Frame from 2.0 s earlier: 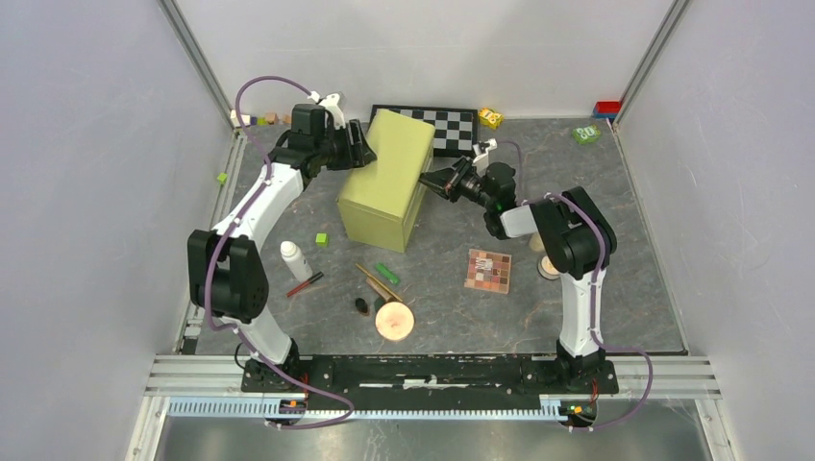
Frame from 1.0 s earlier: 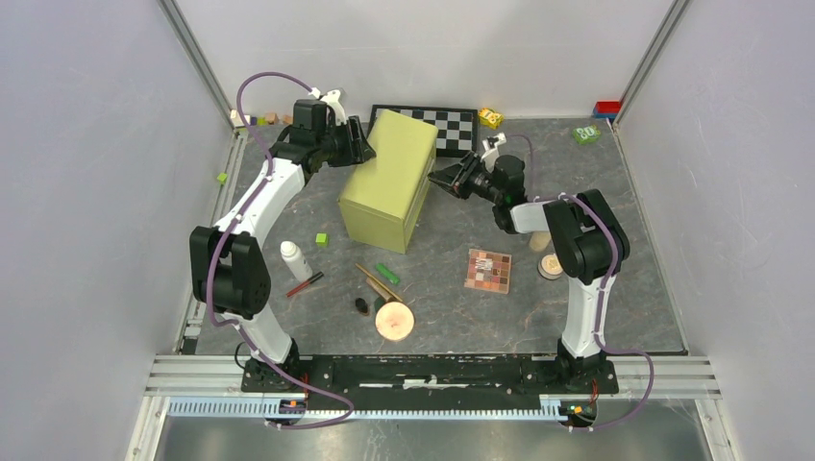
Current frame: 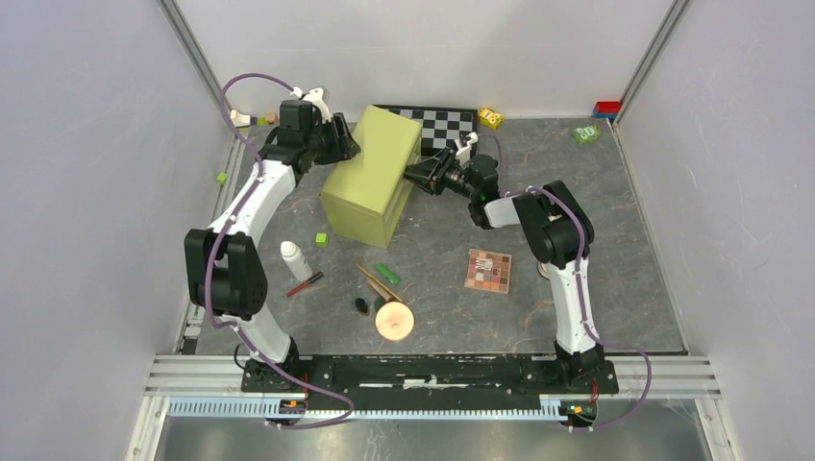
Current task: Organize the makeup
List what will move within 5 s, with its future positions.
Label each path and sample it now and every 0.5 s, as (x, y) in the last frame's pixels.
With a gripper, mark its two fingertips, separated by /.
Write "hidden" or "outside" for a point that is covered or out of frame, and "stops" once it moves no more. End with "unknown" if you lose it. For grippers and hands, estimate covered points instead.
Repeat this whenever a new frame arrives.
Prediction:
robot's right gripper: (402, 170)/(404, 175) (399, 169)/(399, 169) (423, 175)/(423, 175) (425, 170)/(433, 178) (424, 161)/(439, 168) (411, 154)/(436, 160) (416, 161)/(440, 164) (421, 159)/(432, 159) (426, 159)/(436, 159) (430, 159)/(440, 159) (441, 161)/(450, 160)

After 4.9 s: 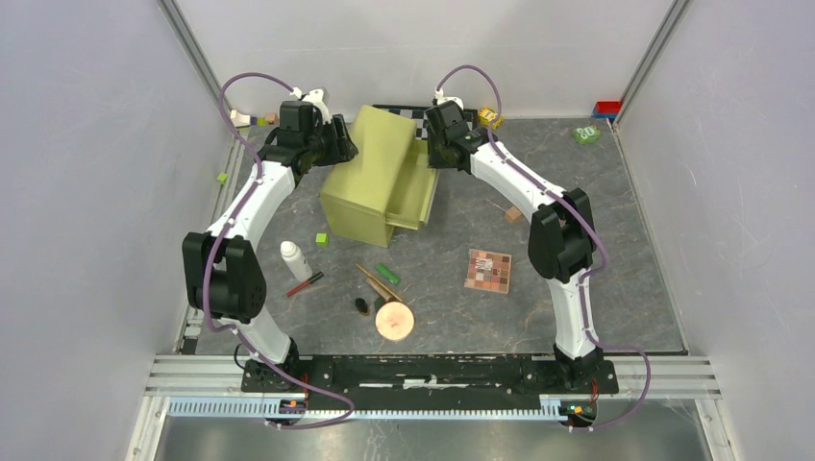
yellow-green drawer box: (381, 176) (387, 177) (392, 177) (393, 177) (397, 177) (405, 176) (413, 175) stops
robot's left gripper: (339, 156)/(358, 153) (343, 157)/(362, 154) (345, 157)/(364, 155) (346, 159)/(365, 156) (353, 156)/(369, 155) (368, 154)/(387, 154) (331, 154)/(358, 152) (309, 202)/(342, 194) (304, 200)/(337, 192) (261, 169)/(297, 156) (252, 181)/(290, 168)
robot's right gripper: (436, 160)/(446, 160) (449, 162)/(461, 162) (464, 141)/(486, 140) (462, 161)/(487, 157) (468, 167)/(494, 162) (476, 172)/(503, 167) (483, 189)/(507, 183) (459, 230)/(481, 219) (415, 274)/(430, 257) (359, 273)/(371, 257) (345, 272)/(354, 258)

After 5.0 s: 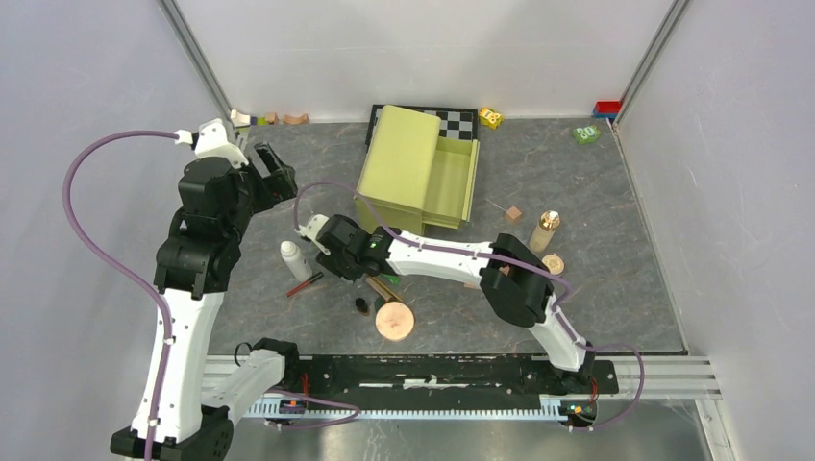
thin gold makeup pencil: (379, 283) (379, 283) (379, 283) (380, 282) (375, 274) (369, 240) (444, 183) stops
robot's left gripper: (252, 181)/(290, 168) (251, 181)/(290, 168) (252, 182)/(291, 169) (252, 183)/(291, 169) (250, 184)/(289, 170) (250, 184)/(289, 170) (259, 187)/(298, 174) (273, 202)/(310, 192) (282, 214)/(317, 205) stops
robot's right gripper: (345, 272)/(354, 258) (357, 273)/(365, 261) (360, 273)/(367, 264) (361, 272)/(363, 269) (354, 258)/(354, 258) (344, 214)/(344, 214) (445, 150)/(445, 150) (451, 153)/(451, 153) (449, 139)/(457, 141) (463, 139)/(486, 140) (487, 147)/(524, 143)

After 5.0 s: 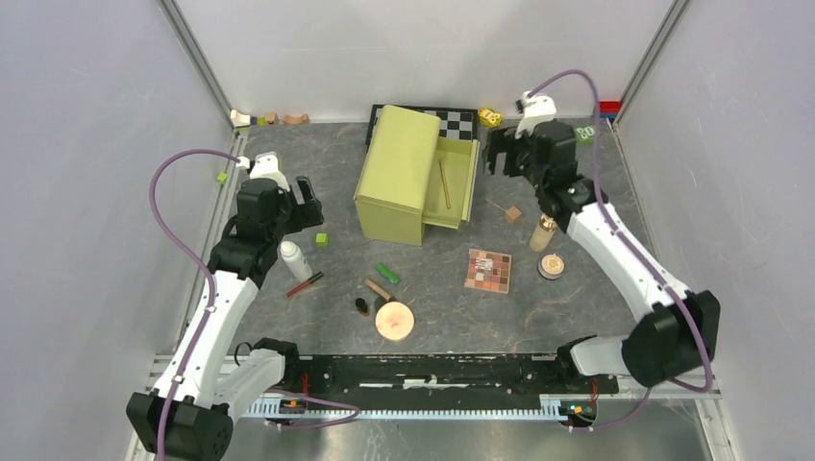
round peach powder puff: (395, 321) (395, 321) (396, 319) (400, 310) (404, 300) (441, 247) (451, 189) (443, 177) (440, 186) (438, 198) (438, 201)
robot's right gripper: (483, 152)/(519, 146) (417, 275)/(440, 257) (415, 317)/(433, 307) (407, 318)/(415, 313) (415, 301)/(415, 301) (459, 249)/(459, 249) (473, 178)/(473, 178) (460, 172)/(460, 172) (443, 186)/(443, 186) (442, 189)/(456, 184) (405, 254)/(417, 243)

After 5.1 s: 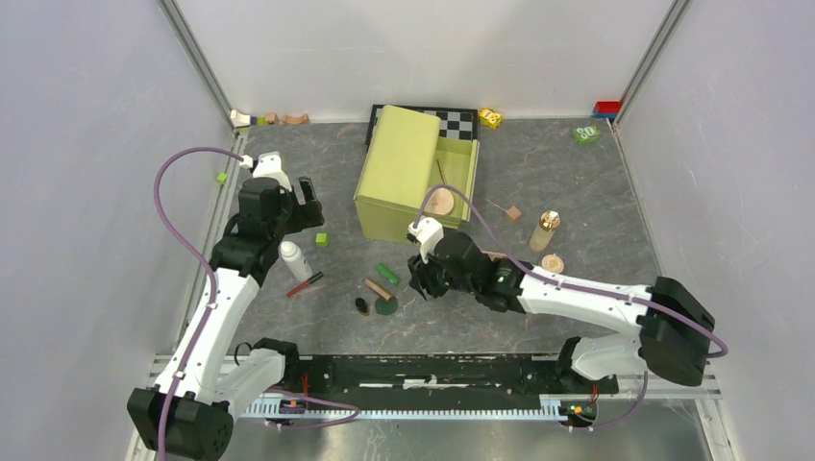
small black makeup brush: (362, 306) (362, 306) (362, 306) (362, 306) hidden hidden (409, 239) (431, 222) (457, 203) (452, 213) (452, 214)
robot's right gripper: (411, 281)/(421, 271) (392, 311)/(403, 299) (387, 309)/(400, 296) (353, 310)/(367, 291) (354, 309)/(367, 293) (358, 305)/(363, 299) (377, 278)/(383, 273) (445, 213)/(452, 210) (453, 194)/(460, 193) (452, 182)/(470, 178) (436, 239)/(451, 228)

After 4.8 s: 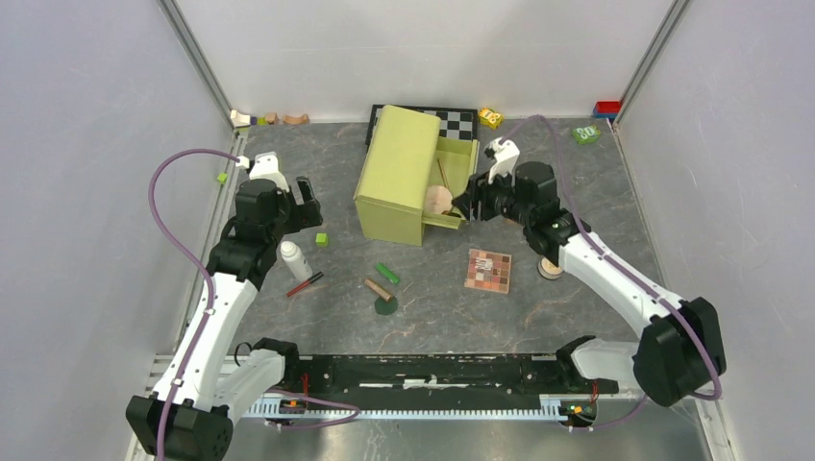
round dark green puff: (386, 304) (386, 304) hidden (386, 304) (387, 305) (392, 306) (394, 307) (396, 308) (399, 307) (403, 303) (426, 260)
beige concealer tube: (378, 289) (378, 289) hidden hidden hidden hidden hidden (391, 275) (393, 273) (397, 269) (399, 267)
green lip balm tube: (387, 274) (387, 274) hidden hidden hidden hidden hidden hidden hidden hidden (404, 253)
robot's right gripper: (452, 202)/(468, 194) (414, 290)/(422, 280) (365, 308)/(370, 300) (360, 311)/(367, 303) (374, 296)/(387, 285) (381, 298)/(395, 286) (386, 306)/(404, 292) (394, 306)/(409, 294) (399, 308)/(412, 297) (407, 302)/(407, 302) (429, 259)/(429, 259)

